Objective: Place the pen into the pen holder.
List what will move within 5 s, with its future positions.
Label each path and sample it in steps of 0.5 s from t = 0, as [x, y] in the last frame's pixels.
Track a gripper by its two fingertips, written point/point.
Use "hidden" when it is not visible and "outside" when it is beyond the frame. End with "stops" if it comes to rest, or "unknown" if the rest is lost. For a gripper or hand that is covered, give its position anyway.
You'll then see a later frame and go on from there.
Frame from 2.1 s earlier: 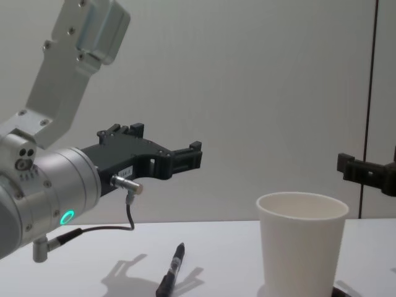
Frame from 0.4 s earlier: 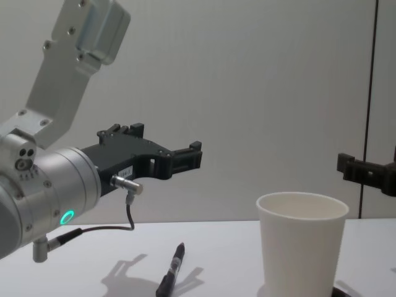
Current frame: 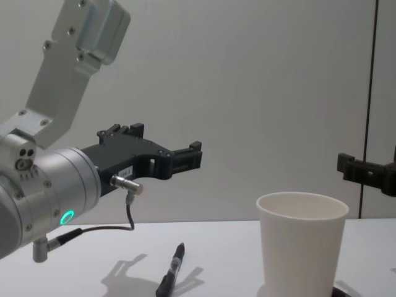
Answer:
white paper cup: [301, 249] [301, 249] [301, 249] [301, 249] [301, 249] [301, 249] [301, 249] [301, 249] [299, 249] [294, 248] [292, 248]
right gripper: [341, 162]/[395, 153] [341, 162]/[395, 153] [341, 162]/[395, 153] [340, 160]/[395, 150] [340, 158]/[395, 147] [346, 153]/[394, 137] [360, 173]/[395, 155] [363, 211]/[395, 191] [348, 249]/[393, 226] [333, 274]/[385, 249] [331, 287]/[384, 263]

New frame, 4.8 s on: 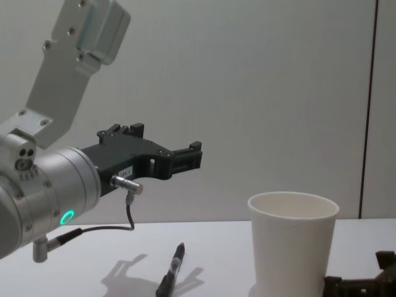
black marker with red ends: [337, 295] [337, 295] [337, 295] [376, 296] [376, 296] [377, 296] [378, 296] [379, 296] [379, 296] [377, 296] [374, 296]
right gripper: [328, 285]/[381, 260] [335, 290]/[389, 267] [347, 293]/[395, 272] [343, 296]/[395, 285] [340, 296]/[392, 286] [343, 296]/[395, 289] [345, 296]/[395, 290] [347, 296]/[395, 291] [348, 296]/[395, 293] [351, 296]/[394, 293] [353, 296]/[392, 294]

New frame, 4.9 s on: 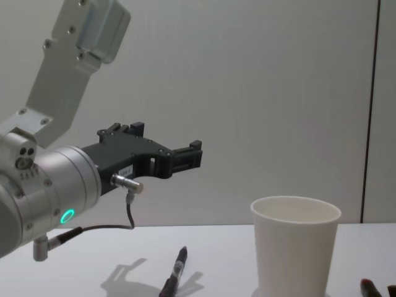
black marker with red ends: [375, 296] [372, 296] [379, 296] [377, 296] [376, 296] [375, 296] [375, 296] [381, 295] [392, 237] [394, 161] [389, 102]
white paper cup: [295, 252] [293, 252] [293, 252] [293, 252] [293, 252] [293, 252] [293, 252] [293, 249] [286, 247] [290, 248] [293, 249]
right gripper: [353, 296]/[392, 293] [355, 296]/[390, 295] [358, 296]/[389, 295] [361, 296]/[387, 296] [363, 296]/[385, 296] [365, 296]/[384, 296] [365, 296]/[384, 296] [368, 296]/[385, 290] [372, 225]/[388, 215] [376, 147]/[391, 138] [370, 86]/[386, 76]

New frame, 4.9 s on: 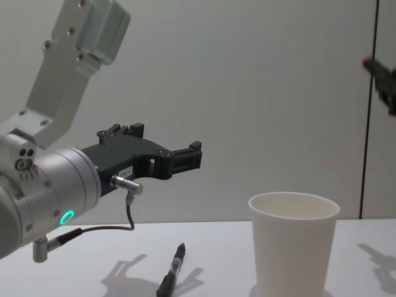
black marker with red ends: [395, 100] [363, 107] [328, 114] [297, 120] [289, 131] [285, 145] [285, 157] [284, 161] [283, 161] [281, 159] [277, 163]
right gripper: [379, 85]/[394, 75] [336, 89]/[352, 80] [293, 94]/[309, 84] [264, 98]/[281, 88] [258, 105]/[275, 96] [256, 119]/[274, 111] [258, 131]/[276, 124] [257, 133]/[275, 126] [257, 133]/[275, 126] [255, 131]/[272, 123] [250, 136]/[268, 127]

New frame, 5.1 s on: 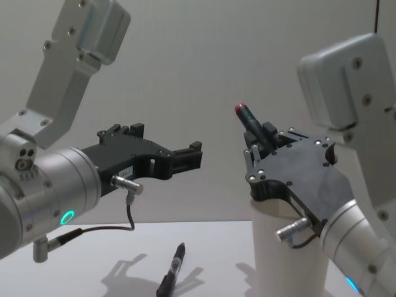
black marker with red ends: [276, 163] [278, 168] [283, 221] [283, 225] [287, 226] [290, 228] stops
left gripper: [140, 129]/[197, 147] [140, 129]/[197, 147] [140, 129]/[197, 147] [140, 129]/[197, 147] [140, 129]/[197, 147] [140, 129]/[197, 147] [140, 129]/[197, 147] [140, 129]/[197, 147] [140, 129]/[197, 147] [149, 143]/[207, 160] [161, 161]/[220, 176]
right gripper: [249, 137]/[267, 127] [249, 142]/[269, 131] [234, 148]/[283, 124] [230, 142]/[296, 110] [270, 91]/[332, 71] [310, 40]/[368, 31] [342, 14]/[395, 9] [341, 122]/[395, 113] [341, 159]/[395, 150] [341, 162]/[395, 153] [341, 162]/[395, 153]

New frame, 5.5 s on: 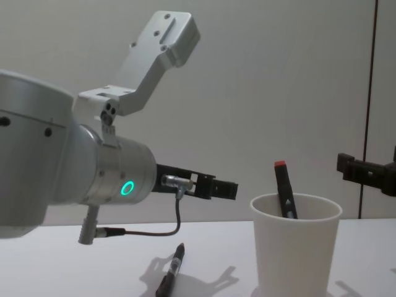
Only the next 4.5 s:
left gripper: [173, 178]/[233, 191] [155, 193]/[214, 205] [143, 213]/[202, 223] [145, 236]/[204, 246] [148, 253]/[208, 264] [148, 264]/[209, 275] [149, 264]/[207, 275] [153, 264]/[204, 275] [156, 265]/[202, 274] [159, 265]/[199, 274]

